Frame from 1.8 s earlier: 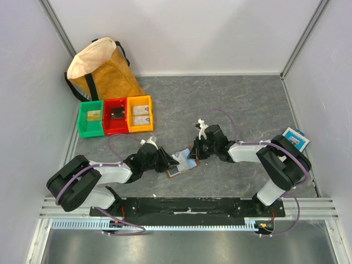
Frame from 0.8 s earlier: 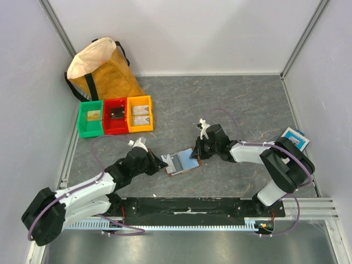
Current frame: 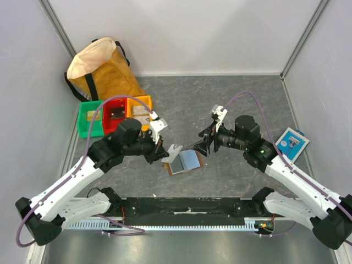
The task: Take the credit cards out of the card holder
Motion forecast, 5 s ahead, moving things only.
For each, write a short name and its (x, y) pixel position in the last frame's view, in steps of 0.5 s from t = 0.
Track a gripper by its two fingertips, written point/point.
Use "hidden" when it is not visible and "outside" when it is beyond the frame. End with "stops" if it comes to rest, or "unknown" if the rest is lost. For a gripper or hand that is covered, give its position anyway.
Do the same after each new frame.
white credit card: (172, 153) (177, 162) (179, 153) (181, 144) (183, 140) (175, 135) (150, 118) (135, 106) (137, 107) (140, 108) (140, 109)
robot's left gripper: (169, 154)/(169, 154) (173, 163)/(173, 163) (168, 154)/(172, 163) (159, 143)/(168, 150) (172, 141)/(176, 145) (175, 141)/(175, 141) (142, 121)/(142, 121) (131, 107)/(131, 107) (136, 104)/(136, 104) (139, 105)/(140, 105) (135, 104)/(143, 101)
robot's right gripper: (190, 147)/(198, 135) (179, 165)/(179, 153) (179, 156)/(179, 156) (187, 145)/(187, 145) (187, 141)/(187, 141) (188, 141)/(188, 141) (189, 147)/(196, 142) (190, 151)/(199, 144) (190, 151)/(199, 144) (190, 152)/(200, 145) (193, 151)/(204, 143)

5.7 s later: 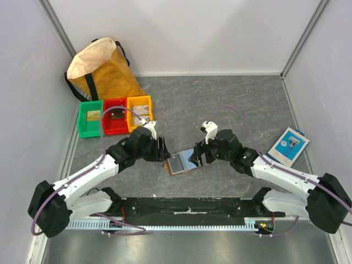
brown card holder: (184, 162) (184, 162) (183, 161) (180, 159) (178, 157) (177, 158) stops
robot's left gripper: (160, 155)/(169, 155) (161, 163)/(165, 163) (161, 167)/(161, 167) (161, 167)/(161, 167) (161, 169)/(161, 169) (160, 170)/(160, 170) (160, 170)/(160, 170) (161, 173)/(161, 173) stops
robot's right gripper: (189, 159)/(200, 150) (179, 165)/(191, 156) (172, 171)/(183, 160) (179, 166)/(185, 160) (178, 159)/(186, 152) (172, 166)/(183, 155) (171, 168)/(182, 157) (174, 161)/(185, 150) (169, 171)/(180, 158) (172, 167)/(182, 156) (174, 160)/(184, 149)

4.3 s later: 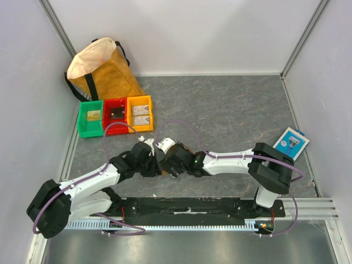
robot's left gripper: (161, 173)/(161, 173) (161, 173)/(161, 173) (159, 175)/(159, 175) (154, 160)/(156, 160) (157, 146)/(166, 145) (173, 153)/(178, 152) (174, 160)/(177, 158) (178, 159)/(179, 158) (178, 161)/(178, 161) stops
robot's right gripper: (171, 169)/(181, 157) (173, 164)/(184, 153) (180, 151)/(191, 142) (186, 154)/(198, 146) (187, 151)/(190, 150) (189, 156)/(189, 156) (189, 159)/(190, 158) (190, 159)/(190, 159) (190, 159)/(190, 159) (191, 159)/(191, 159) (184, 154)/(185, 154)

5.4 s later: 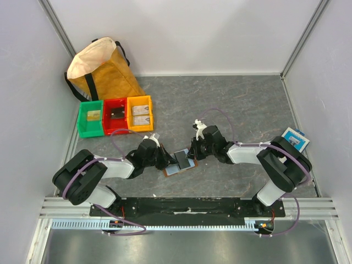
black credit card: (182, 160) (182, 160) (181, 161) (178, 161) (170, 160) (170, 151) (177, 145) (181, 141) (183, 138) (184, 136) (183, 139)
robot's left gripper: (178, 162)/(178, 162) (177, 163)/(177, 163) (176, 163)/(178, 162) (177, 162)/(177, 162) (167, 164)/(167, 164) (165, 152)/(165, 152) (175, 148)/(175, 148) (175, 144)/(176, 144) (158, 136)/(168, 135) (164, 138)/(173, 133) (174, 137)/(181, 132)
robot's right gripper: (187, 156)/(187, 156) (188, 157)/(188, 157) (188, 157)/(188, 157) (188, 157)/(188, 157) (189, 157)/(190, 157) (187, 149)/(193, 146) (183, 154)/(185, 147) (184, 151)/(184, 151) (189, 141)/(189, 141) (192, 142)/(192, 142) (189, 145)/(189, 145)

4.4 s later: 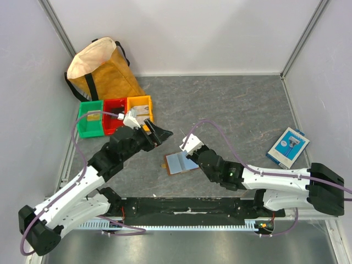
black credit card: (184, 135) (183, 138) (182, 140) (172, 137) (146, 133) (117, 123) (116, 118) (117, 117) (117, 121) (117, 125) hidden
robot's left gripper: (162, 138)/(172, 133) (173, 136)/(180, 131) (180, 136)/(180, 136) (168, 133)/(168, 133) (143, 129)/(143, 129) (115, 120)/(115, 120) (111, 114)/(111, 114) (116, 115)/(116, 115) (113, 118)/(117, 117) (106, 110)/(115, 107) (143, 118)/(152, 118)
robot's right gripper: (192, 142)/(192, 142) (190, 145)/(190, 145) (190, 144)/(190, 144) (178, 152)/(194, 140) (190, 150)/(206, 141) (189, 154)/(205, 144) (189, 152)/(205, 143) (189, 153)/(204, 144) (189, 153)/(205, 144) (190, 154)/(206, 145) (187, 155)/(201, 146)

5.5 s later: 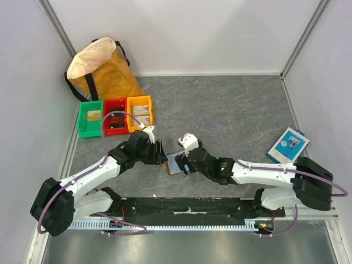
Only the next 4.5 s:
brown card holder: (183, 162) (183, 161) (183, 161) (183, 161) (182, 160) (179, 156) (176, 160) stops
robot's left gripper: (158, 158)/(167, 159) (163, 167)/(165, 167) (163, 169)/(163, 169) (163, 169)/(163, 169) (163, 170)/(163, 170) (163, 172)/(163, 172) (161, 173)/(161, 173) (157, 172)/(157, 172) (152, 153)/(160, 153) (175, 148)/(177, 148)
robot's right gripper: (179, 164)/(192, 154) (172, 169)/(183, 158) (173, 169)/(183, 160) (175, 168)/(183, 161) (173, 169)/(182, 161) (180, 158)/(183, 156) (182, 155)/(187, 151) (172, 165)/(180, 157) (178, 152)/(185, 147) (182, 146)/(184, 145)

